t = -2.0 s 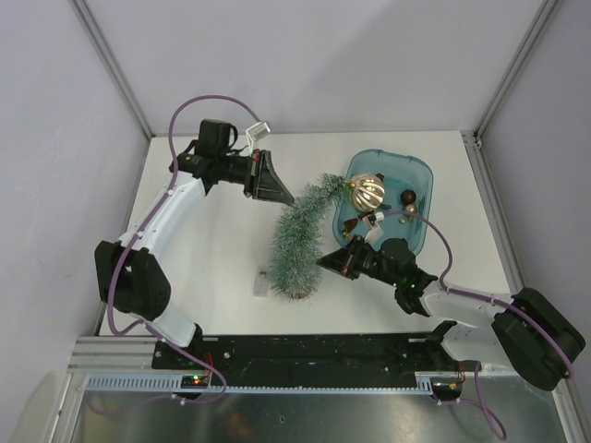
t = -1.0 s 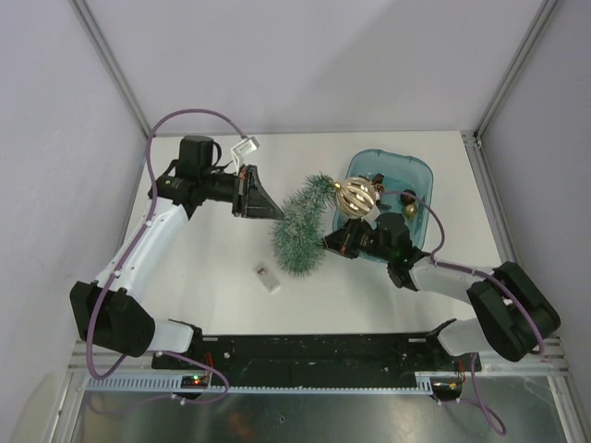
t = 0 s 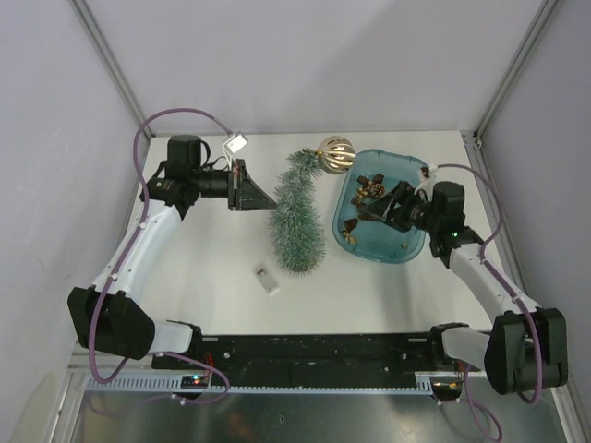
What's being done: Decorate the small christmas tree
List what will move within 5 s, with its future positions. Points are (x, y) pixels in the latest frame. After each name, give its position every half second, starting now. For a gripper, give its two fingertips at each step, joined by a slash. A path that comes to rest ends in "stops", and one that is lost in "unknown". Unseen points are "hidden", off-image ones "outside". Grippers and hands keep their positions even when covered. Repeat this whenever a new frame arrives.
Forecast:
large ribbed gold bauble: (335, 155) (337, 150) (334, 144) (332, 141) (332, 140) (330, 139) (327, 139) (320, 135) (317, 133) stops
pine cone ornament: (376, 190) (376, 190) (376, 190) (376, 190) (376, 191) hidden (368, 209) (333, 246) (314, 260) (315, 249) (315, 242)
robot's right gripper: (363, 208)/(375, 216) (386, 199)/(404, 206) (374, 189)/(391, 194) (372, 184)/(386, 187) (376, 191)/(385, 193) (391, 185)/(398, 187) (372, 210)/(377, 210) (332, 265)/(335, 262) (318, 262)/(320, 259) (316, 252)/(320, 248) (317, 245)/(321, 241)

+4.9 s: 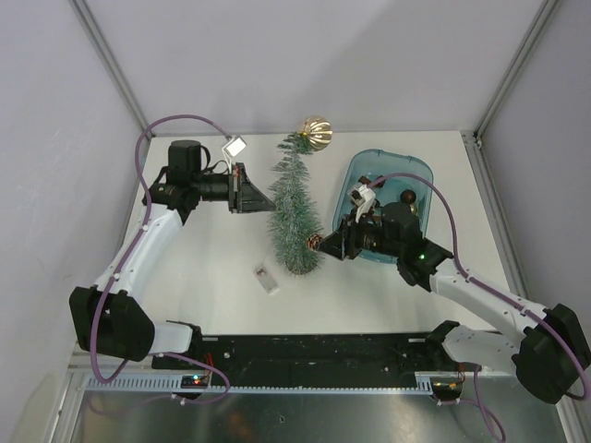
pine cone ornament: (315, 242) (318, 243) (321, 247) (323, 255) (333, 296) (373, 342) hidden hidden hidden (360, 293) (341, 250)
robot's right gripper: (317, 245)/(321, 241) (324, 239)/(329, 236) (323, 253)/(328, 250) (324, 250)/(330, 247) (315, 261)/(329, 252) (344, 247)/(364, 243) (348, 283)/(376, 277) (362, 320)/(388, 317) (360, 305)/(380, 305) (362, 293)/(369, 293) (342, 250)/(350, 249)

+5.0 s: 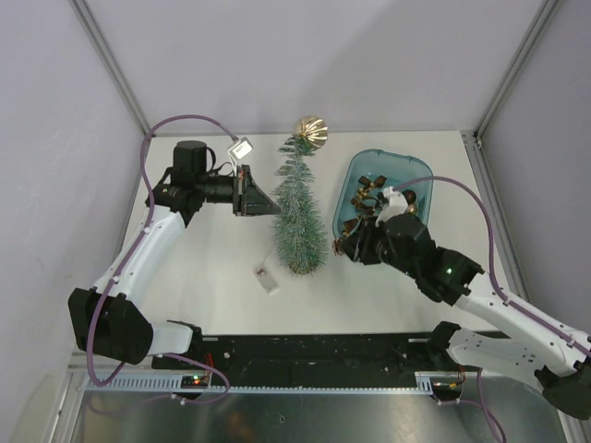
pine cone ornament: (340, 246) (330, 217) (329, 216) (327, 216) (325, 215) (324, 213) (328, 220) (328, 224) (323, 223) (324, 231) (343, 248)
robot's right gripper: (341, 244)/(349, 243) (332, 216)/(338, 215) (331, 213)/(337, 213) (330, 214)/(337, 213) (329, 209)/(335, 209) (326, 210)/(332, 210) (332, 221)/(338, 220) (332, 224)/(339, 224) (321, 218)/(327, 217) (323, 227)/(329, 227) (324, 231)/(335, 230)

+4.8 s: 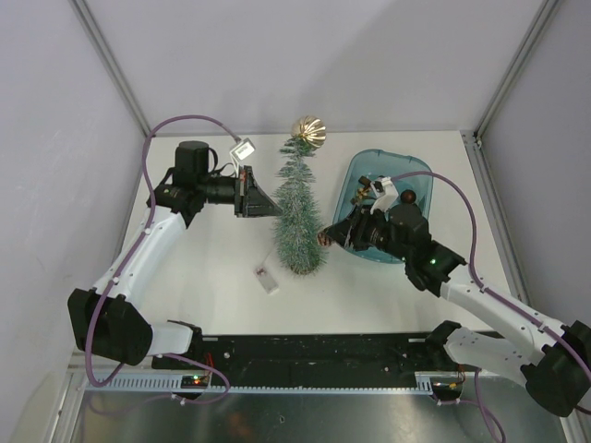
pine cone ornament: (324, 238) (383, 267) (411, 281) stops
dark brown bauble: (408, 197) hidden hidden (408, 197) (408, 197) (408, 197) hidden hidden (353, 186) (339, 196) (331, 200)
robot's right gripper: (325, 231)/(334, 230) (326, 230)/(337, 229) (373, 207)/(395, 215) (397, 188)/(422, 196) (398, 186)/(421, 190) (399, 198)/(415, 201) (398, 200)/(412, 202) (386, 184)/(401, 188) (355, 187)/(368, 187) (332, 197)/(340, 195) (322, 208)/(329, 206)

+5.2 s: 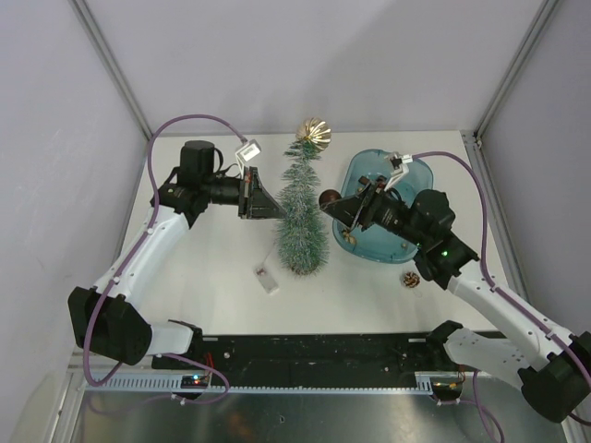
large ribbed gold bauble: (314, 134) (313, 134) (313, 134) (313, 134) (312, 134) (313, 134) (305, 134) stops
dark brown bauble: (330, 200) (325, 196) (324, 194) (325, 192) (321, 190) (328, 186) (327, 185) (324, 189) (325, 198) (325, 207) (322, 212)
robot's right gripper: (322, 205)/(329, 202) (317, 200)/(324, 198) (317, 198)/(323, 195) (318, 196)/(325, 194) (314, 194)/(321, 192) (323, 189)/(329, 186) (319, 189)/(325, 186) (317, 192)/(323, 189) (318, 202)/(324, 200) (318, 211)/(325, 209) (315, 217)/(322, 215)

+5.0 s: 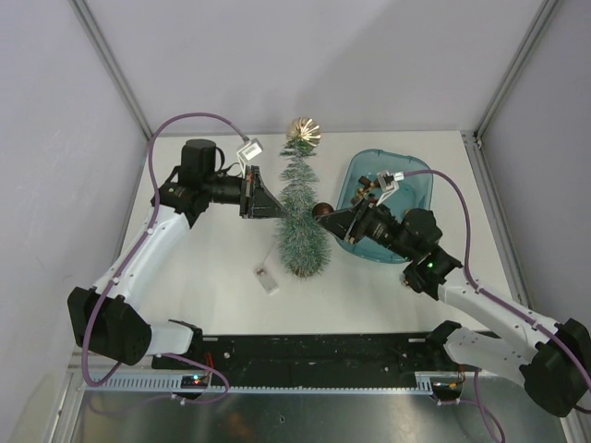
dark brown bauble: (322, 212) (320, 217) (330, 298) (315, 301) (304, 302) (301, 303) hidden (315, 274) (344, 234) (348, 217) (341, 212)
robot's right gripper: (315, 217)/(322, 215) (313, 221)/(320, 219) (312, 226)/(323, 223) (322, 238)/(336, 235) (312, 288)/(329, 278) (300, 316)/(318, 300) (296, 310)/(312, 295) (299, 300)/(311, 289) (347, 230)/(359, 225) (342, 217)/(351, 212) (336, 216)/(343, 209)

